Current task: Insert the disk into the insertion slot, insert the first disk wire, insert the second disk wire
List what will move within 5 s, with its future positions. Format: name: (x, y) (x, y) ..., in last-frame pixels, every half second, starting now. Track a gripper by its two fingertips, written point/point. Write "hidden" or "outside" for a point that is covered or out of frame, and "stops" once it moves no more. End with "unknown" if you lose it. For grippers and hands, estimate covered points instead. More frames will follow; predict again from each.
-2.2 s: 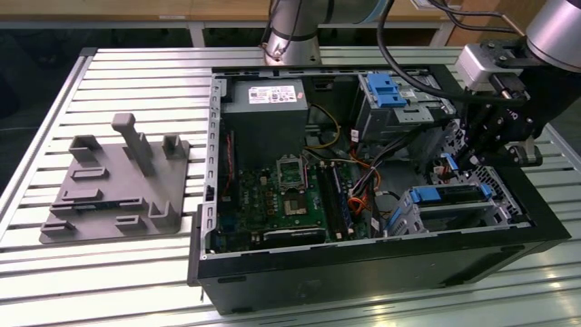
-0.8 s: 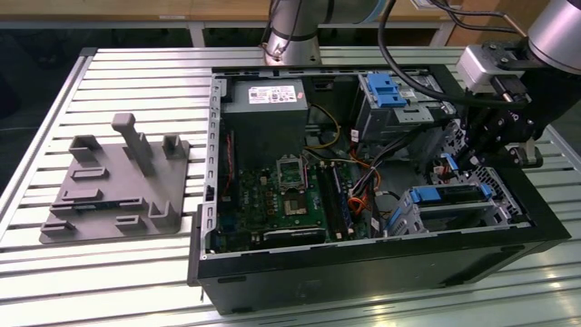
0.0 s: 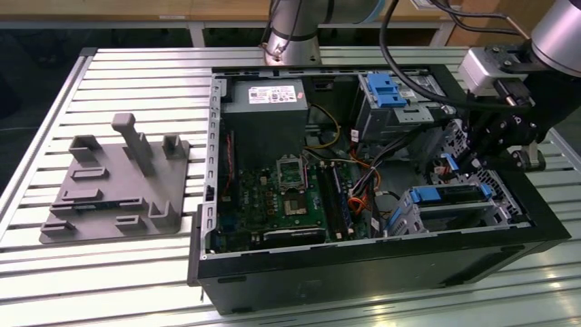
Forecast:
gripper: (462, 166)/(464, 171) (464, 170)/(466, 174) (465, 173)/(468, 177) (466, 174)/(469, 178) (467, 176)/(470, 181) (468, 178)/(470, 182) stops

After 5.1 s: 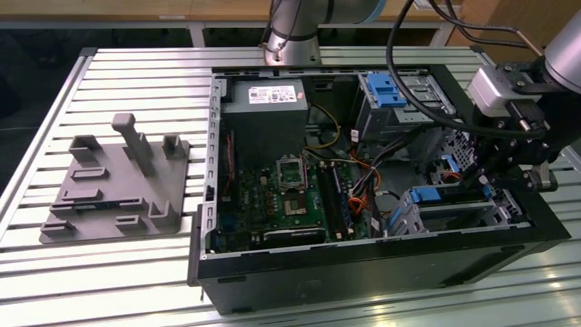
gripper: (469, 182)/(471, 187) (468, 183)/(470, 188) (467, 184)/(470, 188) (467, 184)/(469, 189) (466, 185)/(468, 190) (466, 187)/(468, 191) (465, 180)/(472, 194) (471, 170)/(481, 187) (476, 164)/(486, 181) stops

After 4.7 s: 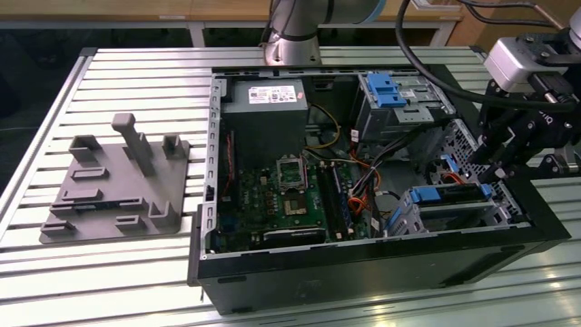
gripper: (476, 164)/(486, 181) (476, 164)/(486, 181) (476, 163)/(485, 180) (471, 156)/(481, 173) (469, 154)/(479, 169) (469, 156)/(480, 170) (469, 155)/(481, 168) (467, 150)/(485, 168) (467, 152)/(487, 168) (458, 151)/(477, 166) (446, 149)/(464, 163)

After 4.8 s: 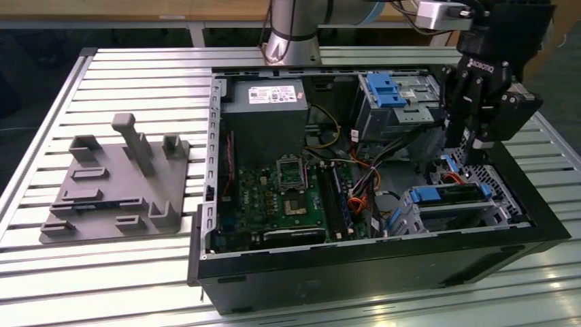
gripper: (451, 149)/(470, 164) (442, 149)/(459, 163) (439, 149)/(457, 162) (440, 152)/(458, 165) (440, 154)/(459, 167) (440, 156)/(459, 168) (441, 157)/(460, 168) (440, 158)/(459, 169) stops

